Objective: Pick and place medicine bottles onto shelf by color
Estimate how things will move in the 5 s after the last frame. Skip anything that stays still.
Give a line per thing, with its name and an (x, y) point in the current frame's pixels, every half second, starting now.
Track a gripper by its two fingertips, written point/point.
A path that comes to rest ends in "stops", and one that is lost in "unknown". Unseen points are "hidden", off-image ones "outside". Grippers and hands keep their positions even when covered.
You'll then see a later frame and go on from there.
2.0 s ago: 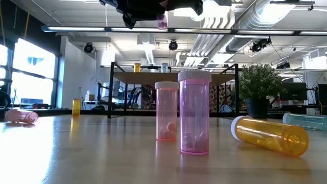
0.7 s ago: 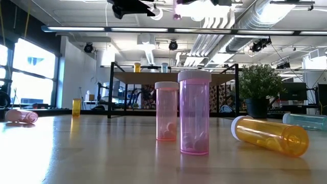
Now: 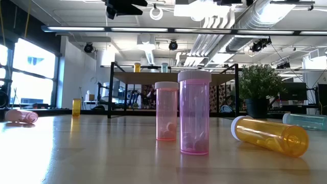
purple pill bottle: hidden (198, 50) (194, 62) (190, 68) (189, 69) stops
robot's left gripper: (143, 13)/(147, 5) (141, 17)/(146, 10) (139, 20)/(145, 14) (138, 21)/(144, 16) (137, 23)/(143, 18) (137, 23)/(143, 18) (137, 23)/(143, 18) (137, 23)/(143, 18) (135, 24)/(141, 19) (122, 20)/(126, 12) (96, 27)/(95, 13)
robot's right gripper: (214, 2)/(217, 4) (199, 37)/(201, 40) (192, 58)/(194, 60) (187, 62)/(189, 64) (188, 64)/(190, 66) (186, 63)/(189, 64) (186, 66)/(188, 68) (186, 66)/(189, 68) (186, 53)/(191, 57) (192, 32)/(197, 39) (191, 29)/(197, 37)

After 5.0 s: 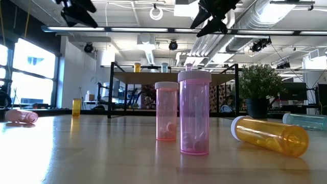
robot's left gripper: (96, 27)/(95, 13) (32, 11)/outside outside outside outside outside outside outside outside (67, 1)/outside (132, 14)/(130, 6)
robot's right gripper: (191, 29)/(197, 37) (191, 12)/(197, 22) (195, 13)/(201, 24) (196, 15)/(202, 25) (196, 15)/(202, 25) (196, 15)/(202, 25) (196, 14)/(201, 24) (196, 14)/(201, 24) outside/(195, 11) outside outside

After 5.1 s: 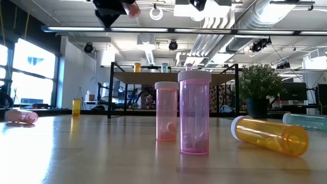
pink pill bottle: (129, 6) (141, 9) (146, 14) (146, 17) (145, 18) (145, 20) (144, 22) (143, 24) stops
robot's left gripper: (138, 13)/(136, 4) (151, 16)/(149, 9) (152, 22)/(151, 15) (152, 23)/(151, 16) (151, 25)/(151, 18) (151, 26)/(151, 19) (151, 26)/(151, 19) (150, 28)/(150, 21) (149, 30)/(149, 23) (148, 30)/(149, 25) (146, 32)/(145, 27)
robot's right gripper: outside outside outside/(147, 9) outside/(143, 9) (138, 2)/(139, 14) (139, 8)/(140, 15) (139, 9)/(140, 15) (139, 11)/(140, 17) (140, 13)/(141, 19) (141, 13)/(142, 19) (154, 7)/(157, 18)

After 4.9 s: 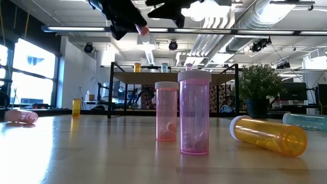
pink pill bottle: (141, 27) (146, 17) (150, 9) (151, 8) (151, 9) (153, 6) stops
robot's left gripper: (146, 32)/(146, 27) (151, 18)/(152, 12) (155, 12)/(156, 6) (156, 12)/(157, 6) (156, 12)/(157, 6) (157, 9)/(158, 3) (158, 9)/(159, 1) (159, 7)/(160, 0) (158, 8)/(159, 2) stops
robot's right gripper: (147, 5)/(149, 16) (157, 13)/(161, 22) (158, 14)/(161, 22) (160, 16)/(164, 25) (163, 7)/(167, 16) (161, 7)/(165, 17) (160, 6)/(163, 15) (157, 7)/(161, 17) (163, 6)/(166, 16) outside outside

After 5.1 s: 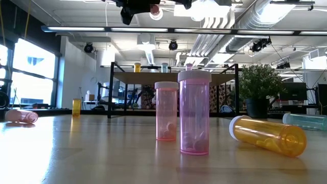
pink pill bottle: (154, 6) (154, 6) (154, 6) hidden hidden hidden (212, 59) (212, 67) (212, 70) stops
robot's left gripper: (159, 8)/(160, 3) (159, 9)/(160, 4) (159, 9)/(160, 4) (157, 11)/outside (151, 11)/(155, 1) (149, 16)/(153, 8) (147, 20)/(152, 12) stops
robot's right gripper: outside outside outside outside outside (208, 35)/(211, 37) (207, 59)/(210, 60) (209, 64)/(212, 64) (207, 67)/(210, 68) (208, 67)/(211, 69) (208, 63)/(212, 65)

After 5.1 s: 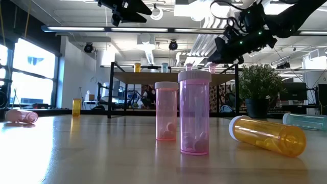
teal pill bottle: (199, 106) (199, 106) (199, 106) (199, 106) (199, 106) (199, 106) (199, 106) (198, 105) (163, 59) (166, 49) (165, 56)
robot's left gripper: (147, 21)/(152, 14) (141, 18)/(145, 11) (136, 15)/(140, 7) (135, 18)/(138, 11) (135, 19)/(138, 11) (135, 19)/(138, 11) (134, 20)/(137, 12) stops
robot's right gripper: (208, 61)/(213, 63) (207, 31)/(211, 36) (228, 36)/(232, 43) (235, 57)/(239, 67) (208, 62)/(212, 70) (201, 97)/(205, 99) (195, 104)/(199, 105) (193, 101)/(196, 102) (160, 53)/(163, 56) (164, 44)/(167, 47) (164, 46)/(166, 48)

